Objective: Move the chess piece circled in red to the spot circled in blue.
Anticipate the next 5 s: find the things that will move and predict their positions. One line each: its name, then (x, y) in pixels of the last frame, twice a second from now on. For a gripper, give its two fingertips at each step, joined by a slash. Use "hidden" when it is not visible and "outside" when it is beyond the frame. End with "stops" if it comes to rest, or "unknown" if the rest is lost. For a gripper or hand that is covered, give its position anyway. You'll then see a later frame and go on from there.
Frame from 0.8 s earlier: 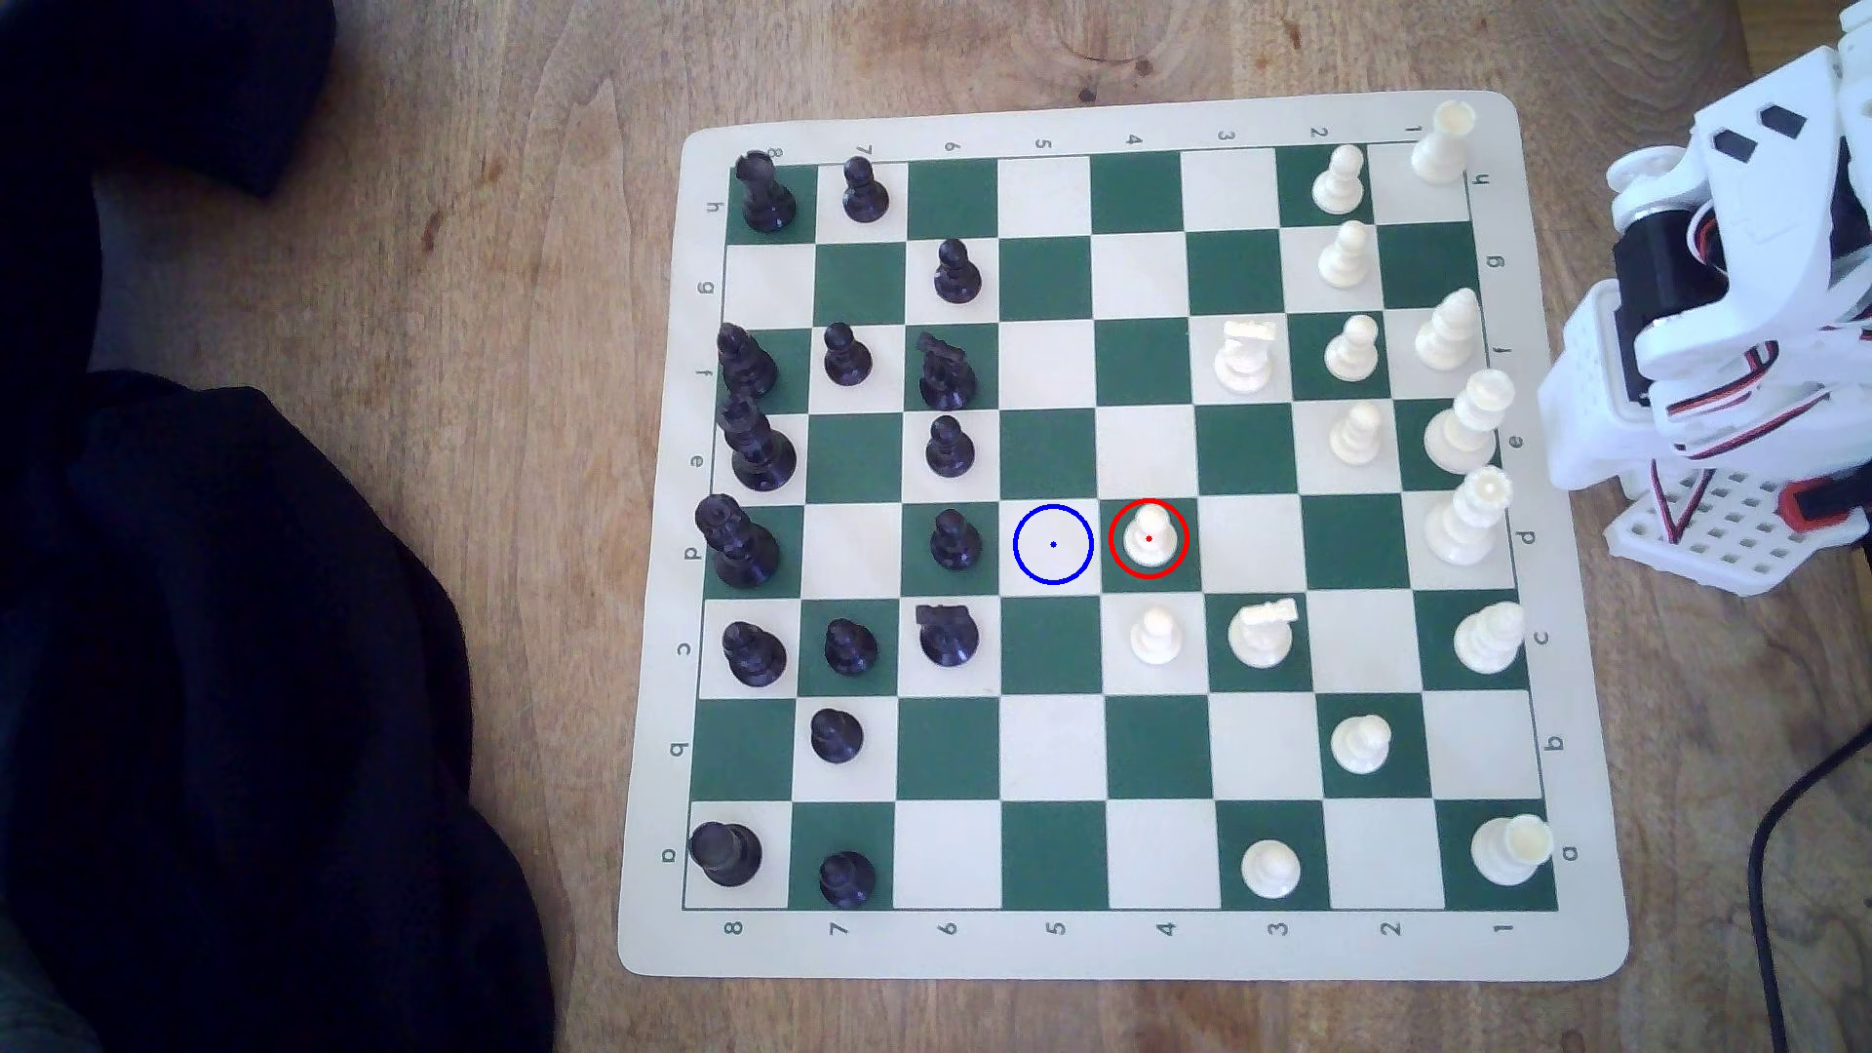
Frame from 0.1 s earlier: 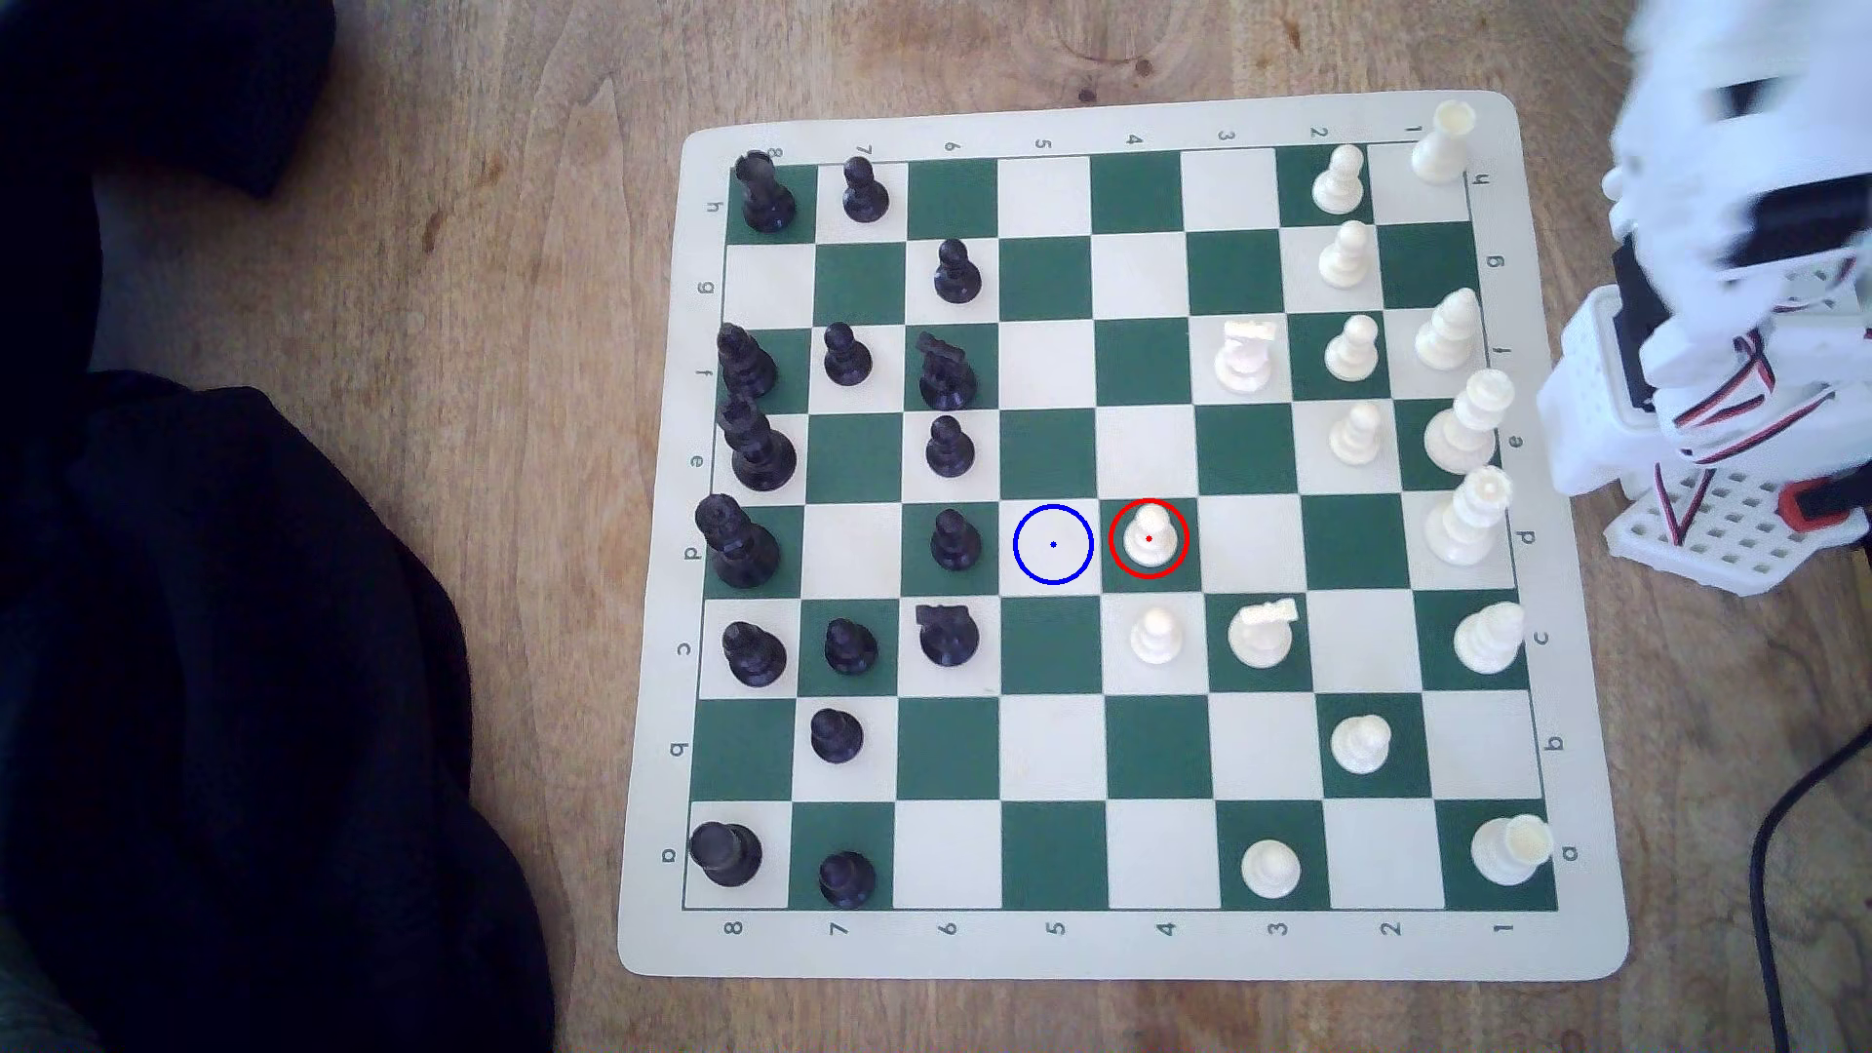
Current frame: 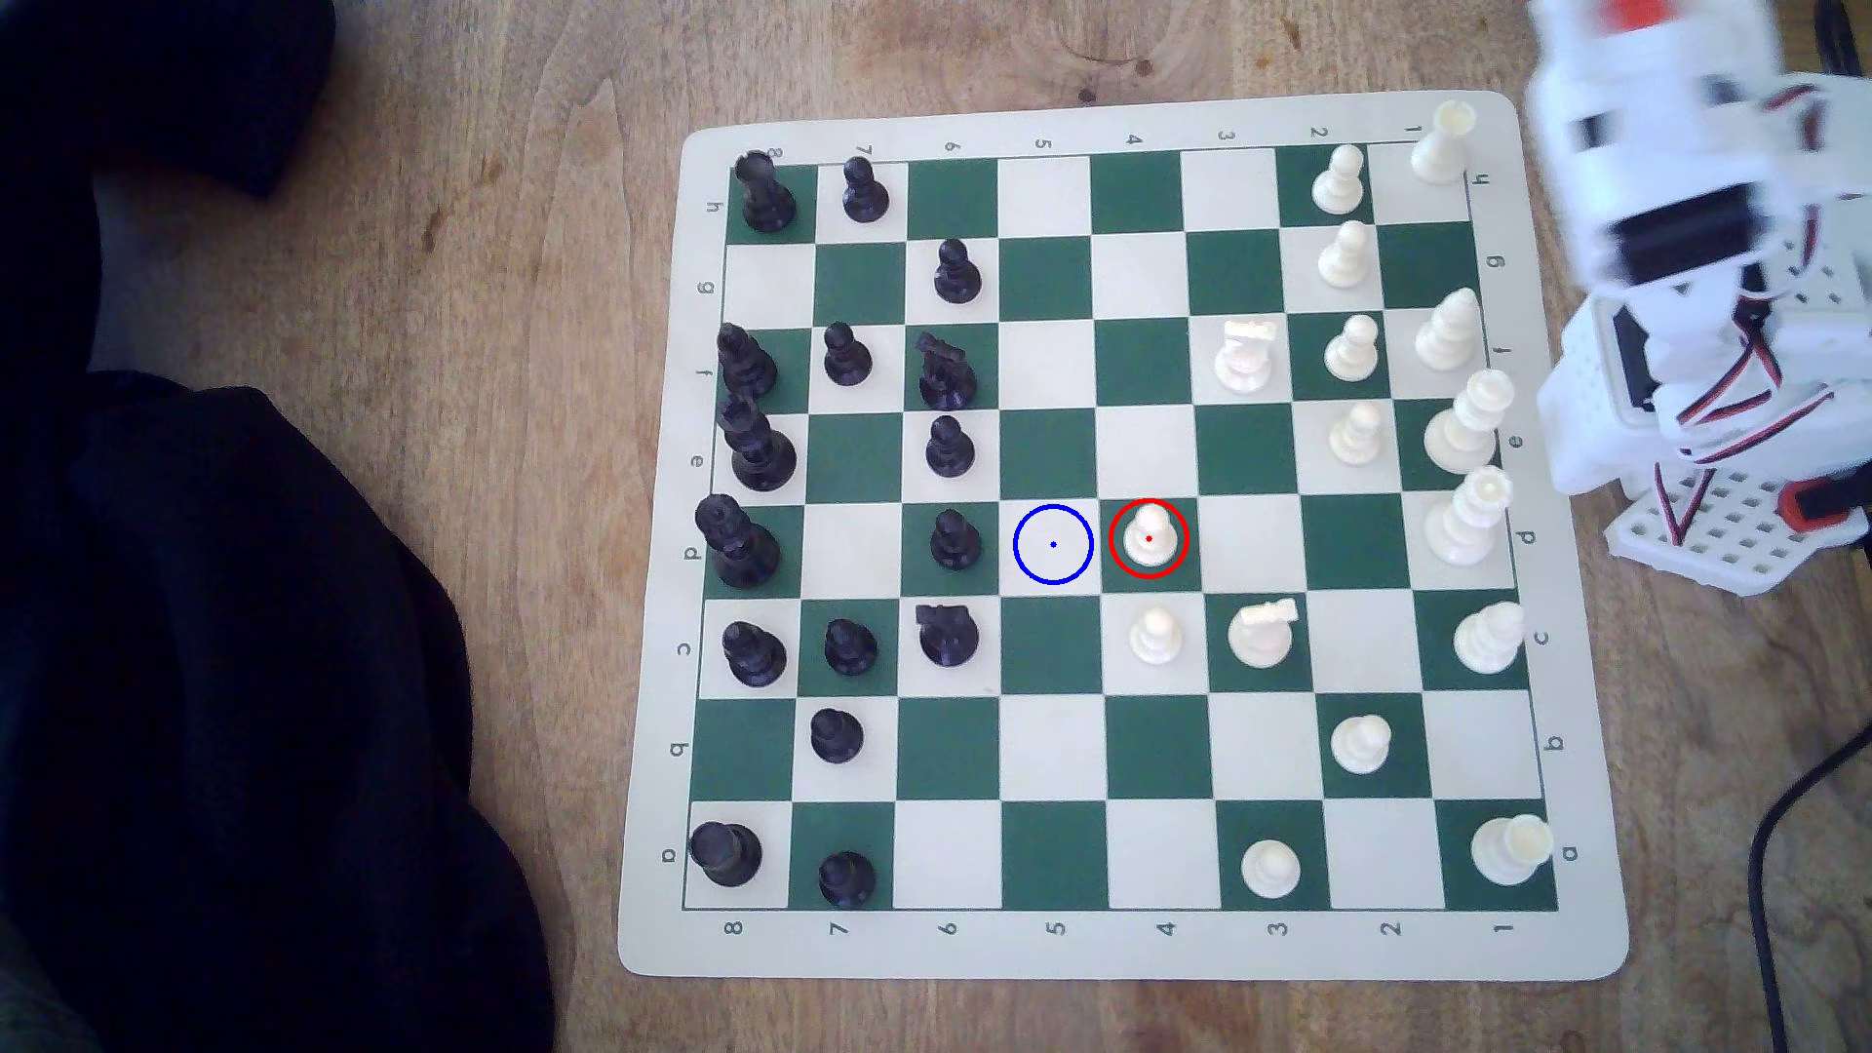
white pawn: (1150, 535) (1150, 535) (1150, 535) (1150, 535) (1150, 535) (1150, 535) (1150, 535) (1155, 532) (1135, 514) (1080, 524) (1050, 539)
gripper: outside (1137, 101)/(1135, 125) (1201, 362)/(1212, 419) (1203, 463)/(1213, 513) (1162, 503)/(1172, 548) (1172, 502)/(1181, 549) (1140, 509)/(1148, 552) (1140, 520)/(1144, 538) (1157, 481)/(1161, 499) (1041, 514)/(1044, 533) (1037, 536)/(1040, 554)

